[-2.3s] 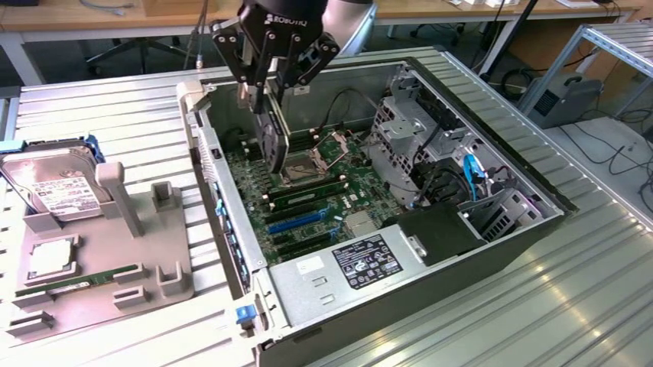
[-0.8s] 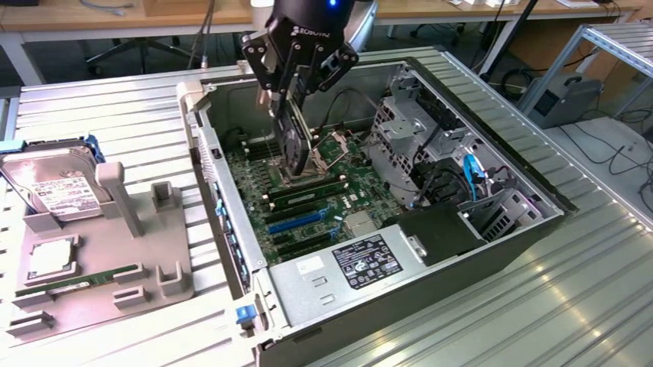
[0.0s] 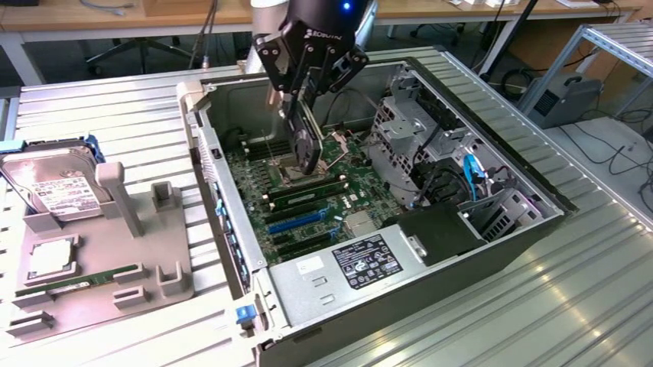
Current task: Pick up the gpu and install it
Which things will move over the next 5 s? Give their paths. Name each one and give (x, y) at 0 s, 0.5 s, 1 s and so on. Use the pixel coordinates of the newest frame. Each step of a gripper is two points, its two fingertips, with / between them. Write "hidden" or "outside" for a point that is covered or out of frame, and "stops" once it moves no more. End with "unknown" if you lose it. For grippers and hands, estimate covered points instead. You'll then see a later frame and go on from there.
graphics card with black fan: (300, 126) (306, 126) (313, 126) (320, 125) (327, 125) (335, 125) (340, 126) (345, 127) (349, 129) (352, 131) (353, 132)
gripper: (302, 116)/(289, 116) (308, 116)/(295, 116) (314, 116)/(302, 116) (320, 117)/(308, 117) (327, 117)/(315, 117) (335, 118)/(323, 118) (340, 120)/(329, 120) (346, 121)/(335, 121) (351, 123)/(340, 123) (353, 125)/(342, 125) (355, 126)/(345, 126)

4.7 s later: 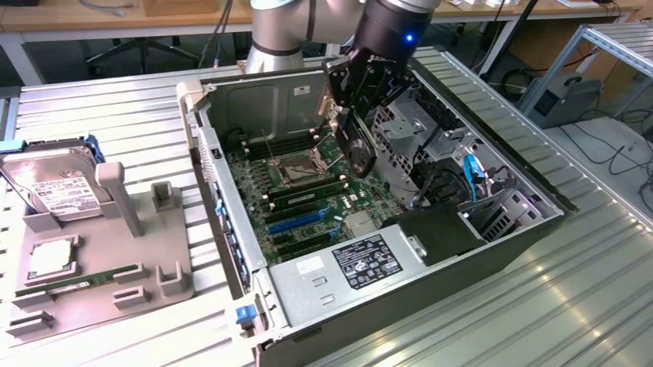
gripper: (354, 126)/(343, 126) (356, 126)/(346, 127) (358, 127)/(347, 128) (358, 127)/(347, 128) (358, 127)/(347, 128) (358, 128)/(348, 129) (358, 129)/(349, 130) (358, 129)/(349, 131) (358, 129)/(349, 131) (362, 128)/(353, 130) (367, 128)/(357, 130)

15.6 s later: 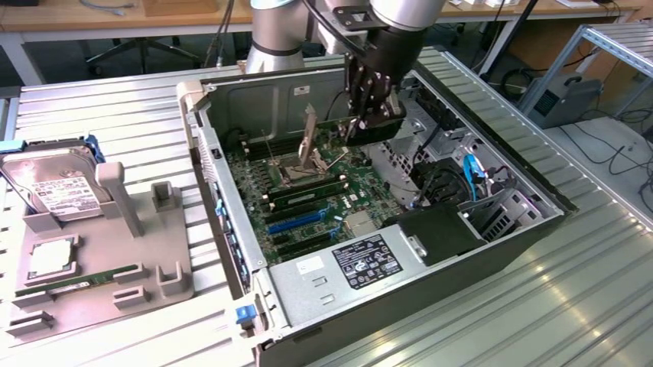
graphics card with black fan: (353, 133) (352, 136) (350, 139) (349, 142) (348, 145) (346, 147) (344, 148) (342, 150) (341, 152) (337, 157) (336, 160)
gripper: (352, 125)/(357, 133) (352, 129)/(357, 138) (353, 133)/(358, 142) (352, 137)/(357, 147) (349, 139)/(354, 149) (346, 141)/(351, 150) (344, 143)/(349, 152) (341, 145)/(346, 154) (341, 147)/(346, 156) (339, 152)/(343, 161) (336, 156)/(341, 165)

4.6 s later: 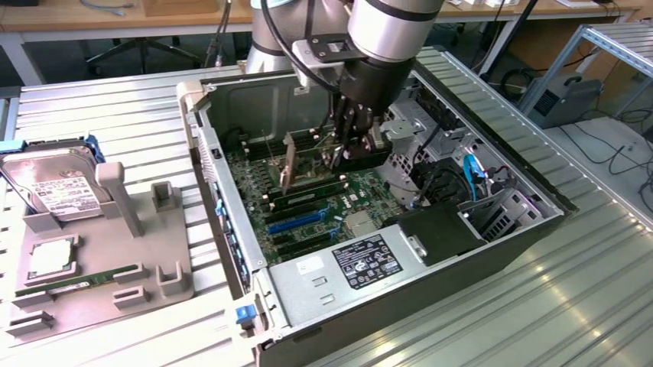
graphics card with black fan: (337, 158) (335, 161) (333, 165) (331, 169) (328, 172) (325, 175) (323, 178) (317, 185) (303, 200) (299, 206) (296, 209)
gripper: (338, 153)/(343, 162) (336, 156)/(340, 166) (335, 161)/(340, 170) (332, 165)/(337, 174) (330, 167)/(334, 176) (327, 169)/(331, 178) (323, 172)/(328, 181) (322, 176)/(326, 185) (308, 190)/(312, 199) (295, 202)/(299, 212) (293, 205)/(296, 215)

